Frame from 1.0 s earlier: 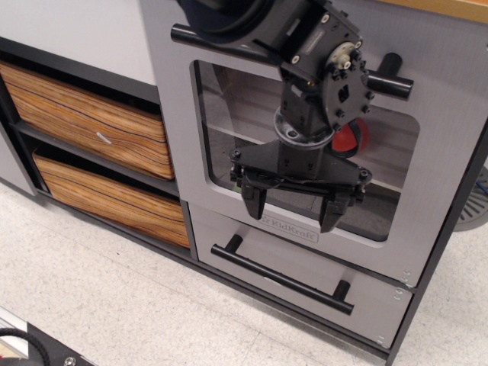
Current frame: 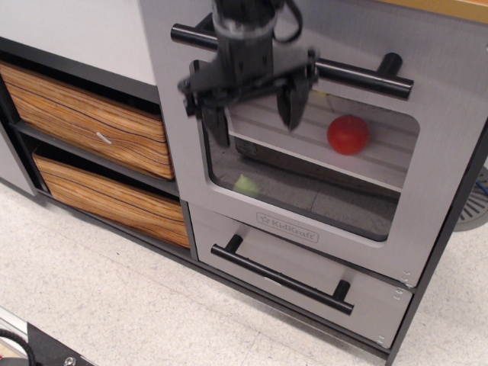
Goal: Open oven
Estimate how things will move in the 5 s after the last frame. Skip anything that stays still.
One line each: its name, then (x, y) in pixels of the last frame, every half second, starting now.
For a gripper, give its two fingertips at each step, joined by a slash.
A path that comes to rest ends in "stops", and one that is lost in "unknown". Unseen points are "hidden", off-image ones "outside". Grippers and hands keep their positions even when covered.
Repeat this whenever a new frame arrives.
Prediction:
grey oven door with window and black handle: (304, 127) (304, 127) (304, 127) (304, 127) (304, 127) (297, 132) (291, 137) (288, 141) (285, 143) stops
black robot gripper: (224, 147)/(291, 130) (208, 111)/(270, 80) (194, 89)/(243, 43) (205, 91)/(241, 42) (214, 101)/(250, 47) (207, 103)/(251, 57) (175, 95)/(239, 52) (104, 156)/(170, 126) (62, 186)/(124, 165) (37, 166)/(96, 143) (13, 137)/(71, 111)

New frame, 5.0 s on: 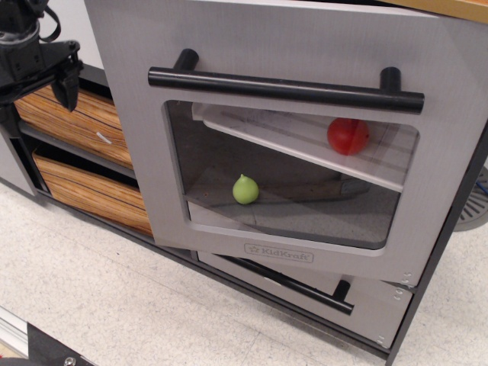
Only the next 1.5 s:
grey oven door with window and black handle: (284, 144) (283, 146) (278, 156) (275, 174)
black robot gripper: (13, 137)/(71, 111) (61, 124)/(104, 88) (26, 131)/(90, 109) (23, 181)/(85, 149)

